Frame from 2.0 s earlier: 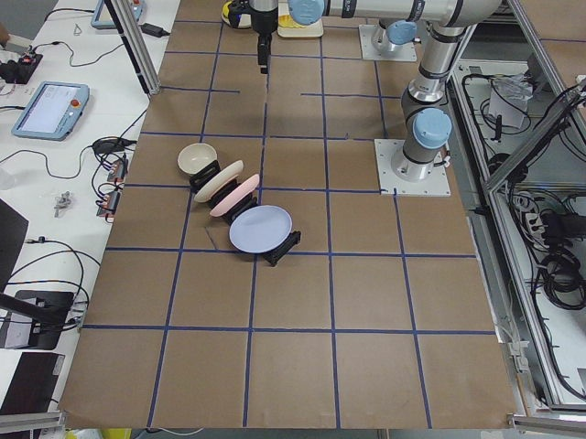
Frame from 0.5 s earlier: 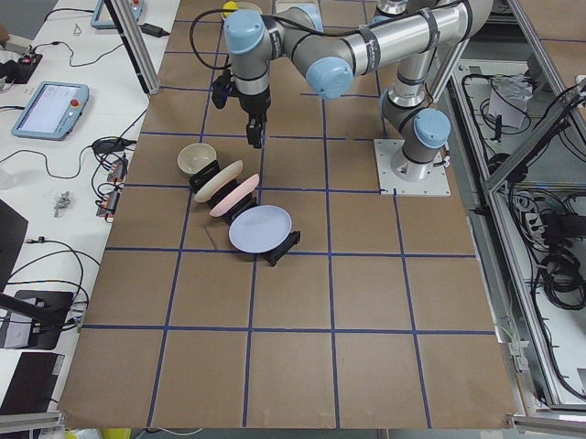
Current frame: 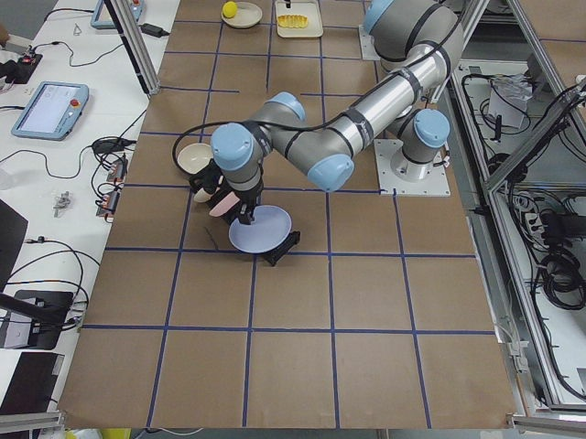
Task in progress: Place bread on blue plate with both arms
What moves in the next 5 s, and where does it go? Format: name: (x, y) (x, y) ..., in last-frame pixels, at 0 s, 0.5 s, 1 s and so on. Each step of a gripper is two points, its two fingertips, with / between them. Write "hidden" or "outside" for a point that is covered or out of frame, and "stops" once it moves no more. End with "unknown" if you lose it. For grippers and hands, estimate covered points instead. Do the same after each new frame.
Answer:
blue plate: (260, 229) (260, 229) (260, 229) (260, 229) (260, 228) (261, 227) (265, 206) (272, 172) (278, 137) (275, 107) (271, 84)
left gripper: (244, 224)/(249, 219) (234, 250)/(239, 244) (233, 258)/(239, 250) (234, 263)/(241, 255) (234, 267)/(241, 258) (234, 265)/(240, 257) (238, 239)/(242, 232) (243, 197)/(246, 191) (248, 155)/(250, 149) (249, 122)/(250, 117) (248, 97)/(249, 92)
right gripper: (288, 8)/(287, 3) (288, 14)/(287, 9) (291, 18)/(291, 12) (295, 22)/(294, 16) (297, 25)/(297, 18) (297, 24)/(297, 18) outside outside outside outside outside

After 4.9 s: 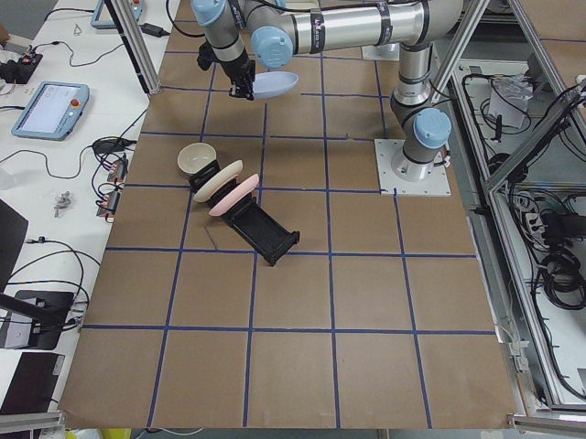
yellow bread: hidden hidden (277, 1) (276, 2) (272, 15) (267, 40) (263, 60) (262, 70) (262, 76) (262, 80) (262, 81)
left gripper: (248, 98)/(249, 93) (248, 93)/(249, 89) (247, 88)/(248, 84) (243, 91)/(244, 86) (243, 86)/(244, 81) (250, 70)/(250, 65) (255, 60)/(254, 56) (258, 65)/(257, 62) stops
right gripper: outside outside outside outside (277, 17)/(276, 13) (272, 43)/(271, 38) (269, 63)/(267, 58) (269, 72)/(266, 66) (269, 78)/(266, 73) (270, 82)/(266, 76) (271, 84)/(266, 77)

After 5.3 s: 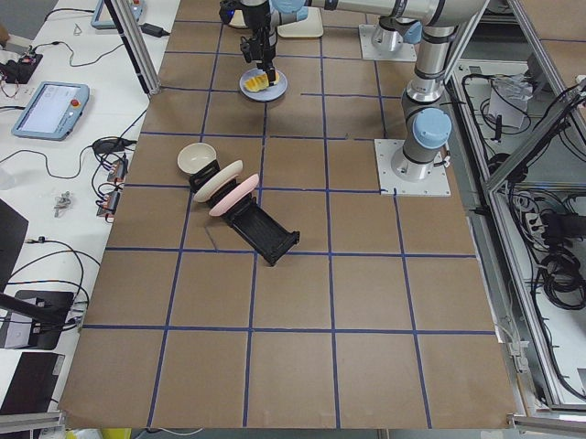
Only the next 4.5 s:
right gripper: (273, 84)/(266, 76) (267, 60)/(263, 54) (266, 51)/(262, 46) stops

